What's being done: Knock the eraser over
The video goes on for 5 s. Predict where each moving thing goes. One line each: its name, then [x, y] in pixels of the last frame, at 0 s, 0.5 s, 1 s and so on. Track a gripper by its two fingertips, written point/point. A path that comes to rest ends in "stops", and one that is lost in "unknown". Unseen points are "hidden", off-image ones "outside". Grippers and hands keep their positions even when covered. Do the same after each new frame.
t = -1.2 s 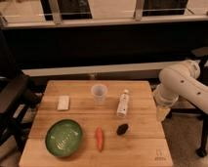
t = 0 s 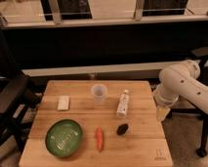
robot's right gripper: [160, 120]/[154, 97] [160, 120]/[154, 97] [161, 124]/[154, 100] [160, 128]/[153, 104] [157, 131]/[150, 107] [153, 128]/[149, 113] [151, 127]/[148, 118] [148, 127]/[147, 124] [146, 129]/[145, 126] [143, 130]/[142, 127] [139, 131]/[138, 128]

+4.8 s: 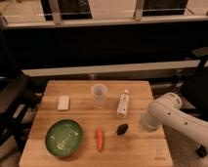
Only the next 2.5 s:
grey eraser with dark end: [123, 130] [123, 130] [123, 130] [122, 131] [122, 137] [122, 143]
robot's right gripper: [142, 131]/[141, 128] [137, 131]/[136, 128] [133, 130]/[132, 127] [131, 129]/[130, 127] [128, 129]/[127, 126] [125, 128]/[124, 125]

